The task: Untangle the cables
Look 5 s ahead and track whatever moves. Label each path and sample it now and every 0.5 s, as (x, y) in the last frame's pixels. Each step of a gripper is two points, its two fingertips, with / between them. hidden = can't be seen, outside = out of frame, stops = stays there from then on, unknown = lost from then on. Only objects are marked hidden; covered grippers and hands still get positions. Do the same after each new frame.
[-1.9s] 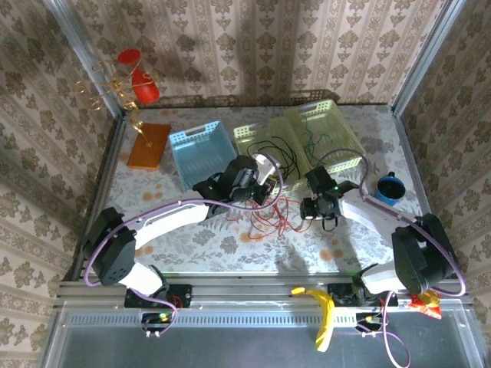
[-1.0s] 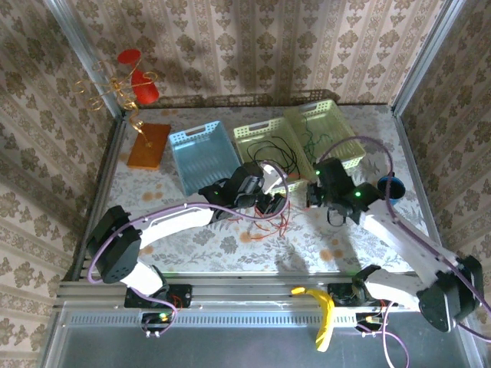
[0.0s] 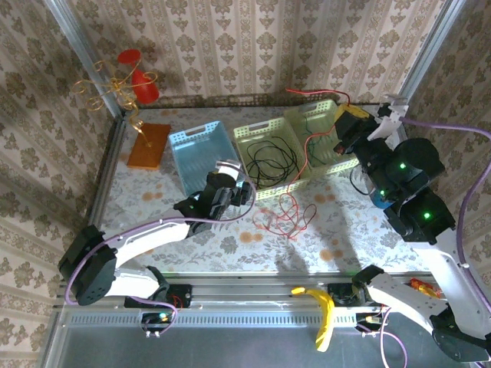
red cable: (308, 146) (299, 144) (287, 161) (275, 169) (263, 161) (256, 136) (234, 128) (215, 148) (210, 153) stops
red cable: (293, 219) (306, 215) stops
robot's left gripper: (223, 174)/(246, 180) (214, 175)/(238, 180) (213, 175)/(238, 180) (214, 174)/(238, 179) (212, 174)/(236, 178) (180, 179)/(206, 176) (170, 187)/(196, 182) (171, 187)/(197, 182) (196, 177)/(223, 179) (249, 180)/(270, 192) (238, 180)/(260, 191)
robot's right gripper: (341, 106)/(341, 106) (309, 108)/(310, 108) (305, 143)/(306, 143) (290, 155)/(290, 155) (272, 150)/(272, 150) (272, 107)/(272, 107) (247, 100)/(248, 100) (221, 147)/(227, 148) (246, 142)/(257, 143) (295, 191)/(307, 192) (289, 201)/(296, 201)

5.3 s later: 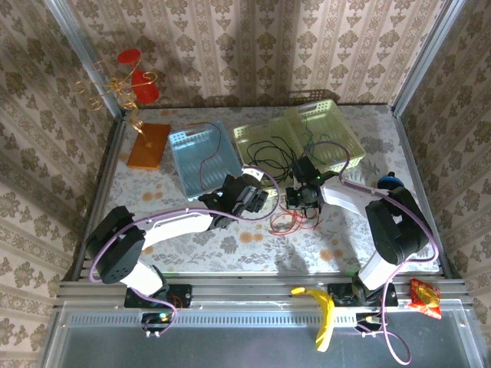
red cable: (288, 217) (292, 199) (292, 198) (292, 197) (288, 195) (283, 199) (279, 207) (275, 215) stops
red cable: (305, 215) (308, 205) (311, 201) (311, 199) (310, 193) (309, 195) (305, 205) (301, 215) (300, 219) stops
robot's left gripper: (238, 180)/(260, 191) (241, 177)/(264, 189) (256, 181)/(272, 193) (277, 189)/(286, 201) (286, 194)/(287, 194) (272, 193)/(272, 194) (274, 204)/(274, 205) (271, 212)/(271, 212) stops
robot's right gripper: (290, 204)/(292, 205) (298, 181)/(298, 181) (300, 172)/(300, 172) (300, 172)/(300, 172) (311, 169)/(311, 169) (332, 180)/(337, 183) (331, 182)/(344, 189) (327, 178)/(346, 186) (304, 195)/(319, 200) (284, 205)/(294, 206) (282, 210)/(284, 210)

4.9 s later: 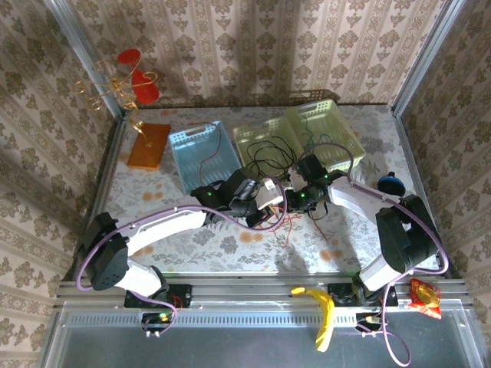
red cable: (273, 218) (273, 200) (250, 185) (221, 172) (210, 167) stops
red cable: (300, 219) (312, 217) (319, 215) (323, 213) (303, 201) (266, 182) (229, 163) (215, 159) (214, 164) stops
robot's left gripper: (272, 212)/(273, 212) (264, 192)/(264, 192) (217, 116)/(218, 117) (195, 136)/(195, 136) (182, 143)/(210, 144) (151, 167)/(180, 156) (138, 179)/(166, 164) (147, 172)/(176, 160) (178, 149)/(204, 142) (193, 140)/(210, 136) (204, 136)/(205, 135)
robot's right gripper: (280, 210)/(285, 210) (309, 206)/(310, 206) (322, 211)/(322, 212) (321, 202)/(322, 202) (320, 196)/(320, 196) (277, 138)/(278, 138) (216, 109)/(217, 109) (212, 153)/(222, 151) (266, 153)/(277, 152) (282, 179)/(292, 179) (283, 180)/(293, 181)

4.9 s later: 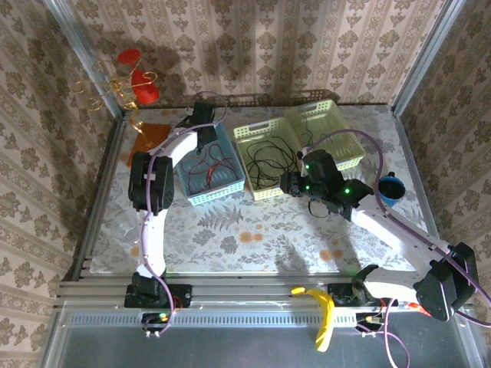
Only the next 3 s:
robot's left gripper: (203, 136)/(204, 136) (217, 129)/(217, 129) (213, 158)/(213, 158) (205, 148)/(230, 147) (150, 174)/(179, 167) (129, 196)/(157, 189) (136, 181)/(163, 176)
robot's right gripper: (283, 180)/(293, 181) (282, 182)/(291, 182) (282, 183)/(291, 183) (300, 177)/(313, 178) (345, 183)/(374, 192) (338, 170)/(365, 174) (330, 169)/(356, 170)

